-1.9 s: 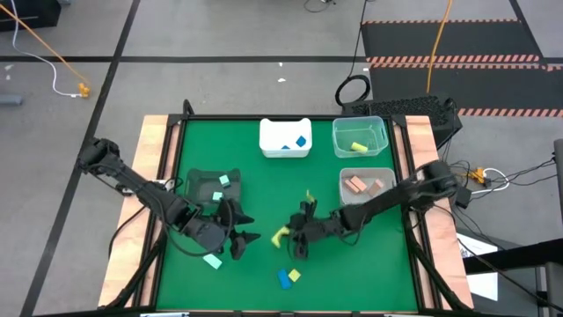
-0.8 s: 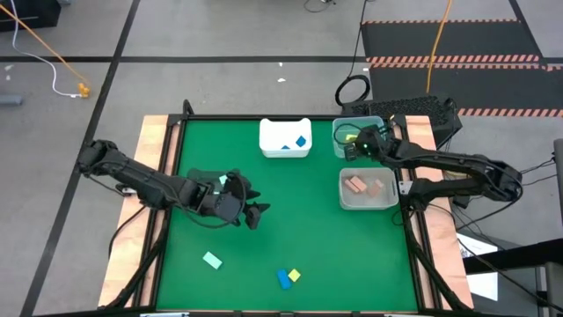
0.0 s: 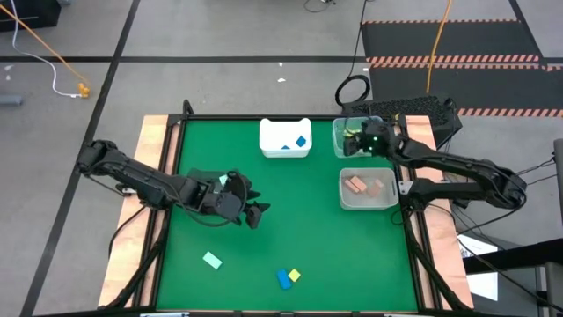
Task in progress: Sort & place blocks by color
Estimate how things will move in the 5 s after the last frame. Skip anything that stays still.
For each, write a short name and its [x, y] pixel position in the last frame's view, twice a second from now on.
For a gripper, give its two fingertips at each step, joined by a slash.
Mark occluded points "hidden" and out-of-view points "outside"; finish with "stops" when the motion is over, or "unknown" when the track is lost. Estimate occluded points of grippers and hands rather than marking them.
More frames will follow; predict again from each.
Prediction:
mint green rectangular block: [212, 260] hidden [212, 260] hidden hidden hidden [246, 224] [249, 188] hidden hidden hidden
robot's left gripper: [262, 195]/[271, 205] [232, 243]/[236, 258] [216, 253]/[208, 269] [217, 253]/[207, 267] [216, 255]/[209, 266] [220, 260]/[218, 267] [248, 220]/[250, 227] [255, 184]/[259, 191] [232, 162]/[237, 167] [208, 170]/[215, 175] [208, 181]/[215, 184]
robot's right gripper: [344, 137]/[354, 134] [327, 148]/[329, 143] [318, 173]/[321, 165] [317, 177]/[320, 169] [317, 177]/[320, 169] [317, 180]/[320, 172] [317, 184]/[319, 177] [317, 184]/[318, 178] [317, 184]/[319, 178] [317, 185]/[319, 179] [317, 194]/[319, 187]

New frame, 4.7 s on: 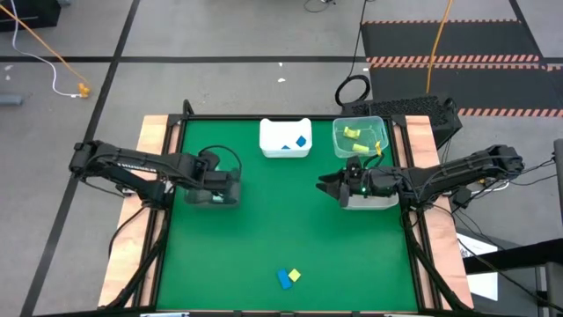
yellow cube: [294, 275] [294, 275] [294, 275] [294, 275] [294, 275] [294, 275] [294, 275] [293, 274] [293, 270] [296, 249] [304, 210]
blue cylinder block: [284, 278] [284, 278] [284, 278] [284, 278] [284, 278] [284, 278] [282, 279] [274, 282] [265, 286] [258, 289] [258, 289]
robot's left gripper: [208, 174]/[215, 178] [208, 183]/[215, 186] [211, 181]/[218, 185] [214, 177]/[220, 180] [211, 181]/[227, 188] [238, 191]/[249, 201] [253, 210]/[260, 222] [251, 215]/[257, 228] [251, 215]/[257, 228] [251, 220]/[259, 230] [256, 222]/[264, 232]
robot's right gripper: [317, 186]/[319, 179] [319, 193]/[320, 184] [314, 196]/[314, 184] [297, 208]/[299, 195] [291, 228]/[292, 216] [296, 263]/[294, 249] [299, 279]/[295, 265] [293, 284]/[289, 270] [293, 276]/[291, 269] [295, 255]/[294, 247] [320, 184]/[324, 179]

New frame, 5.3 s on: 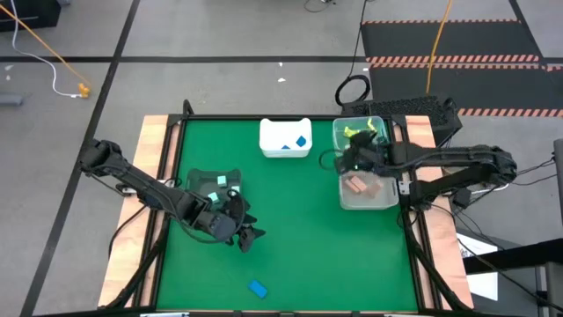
blue cylinder block: [258, 289] [258, 289] [258, 289] [258, 289] [258, 289] [260, 286] [267, 267] [274, 247] [289, 192] [293, 171] [292, 169]
robot's left gripper: [258, 222]/[265, 233] [258, 227]/[261, 244] [256, 246]/[251, 264] [256, 270]/[245, 285] [263, 282]/[251, 297] [261, 279]/[252, 295] [257, 282]/[255, 289] [272, 245]/[271, 253] [287, 190]/[289, 197] [289, 168]/[292, 175] [289, 168]/[292, 175]
robot's right gripper: [345, 151]/[351, 148] [357, 138]/[365, 136] [351, 141]/[363, 138] [322, 155]/[330, 151] [310, 169]/[318, 163] [308, 173]/[316, 168] [308, 177]/[315, 172] [307, 185]/[313, 180] [304, 182]/[311, 177] [291, 176]/[295, 173] [288, 173]/[289, 173]

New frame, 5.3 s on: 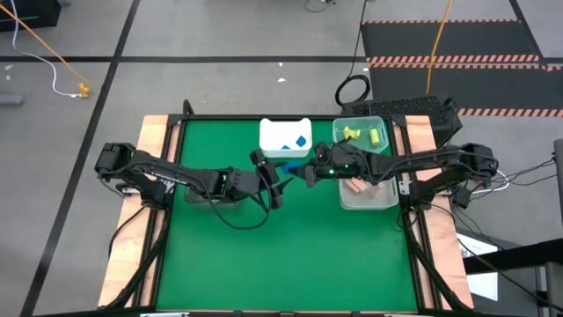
blue cylinder block: [292, 167] [300, 144] [304, 127] [300, 127] [298, 138] [296, 146] stops
robot's left gripper: [288, 165]/[294, 179] [280, 154]/[289, 166] [283, 140]/[294, 152] [281, 134]/[291, 145] [280, 136]/[291, 147] [243, 136]/[252, 147] [209, 143]/[217, 154] [221, 155]/[229, 164] [233, 161]/[238, 169] [230, 164]/[234, 171] [229, 167]/[234, 176]
robot's right gripper: [289, 168]/[289, 168] [297, 144]/[298, 143] [298, 131]/[299, 131] [295, 126]/[297, 126] [293, 123]/[298, 119] [317, 118]/[324, 111] [327, 125]/[335, 119] [329, 139]/[337, 133] [327, 143]/[333, 137] [331, 150]/[337, 146] [337, 150]/[343, 147]

